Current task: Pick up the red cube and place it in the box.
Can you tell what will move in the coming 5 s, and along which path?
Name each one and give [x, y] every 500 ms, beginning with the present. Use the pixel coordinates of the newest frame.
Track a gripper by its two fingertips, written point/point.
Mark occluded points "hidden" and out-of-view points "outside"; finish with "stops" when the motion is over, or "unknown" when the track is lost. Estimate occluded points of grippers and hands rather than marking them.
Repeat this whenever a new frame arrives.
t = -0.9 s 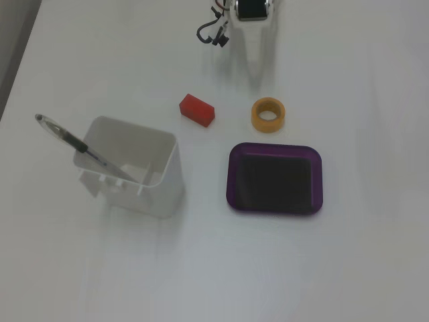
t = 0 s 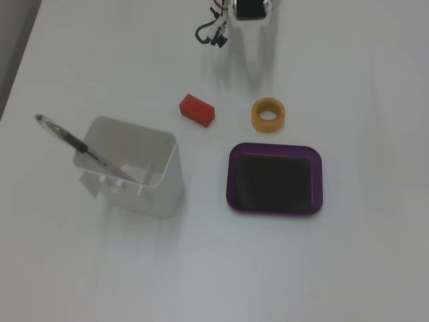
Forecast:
red block: [197, 110] [197, 110] [197, 110] [200, 109] [220, 89] [259, 60] [261, 123] [261, 163] [260, 171] stops
gripper: [253, 68]/[253, 68] [227, 75]/[223, 77] [200, 99]/[188, 112] [202, 104]/[193, 118] [211, 97]/[210, 100] [252, 63]/[252, 63] [255, 122]/[255, 124] [256, 162]/[256, 165] [256, 166]/[256, 170] [262, 137]/[260, 151] [259, 41]/[258, 46]

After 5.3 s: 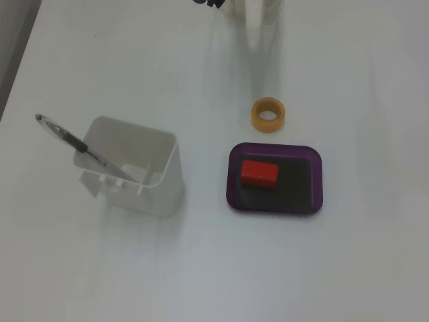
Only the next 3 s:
gripper: [257, 37]/[255, 43] [253, 65]/[252, 69] [252, 71]/[251, 77] [252, 69]/[252, 70] stops

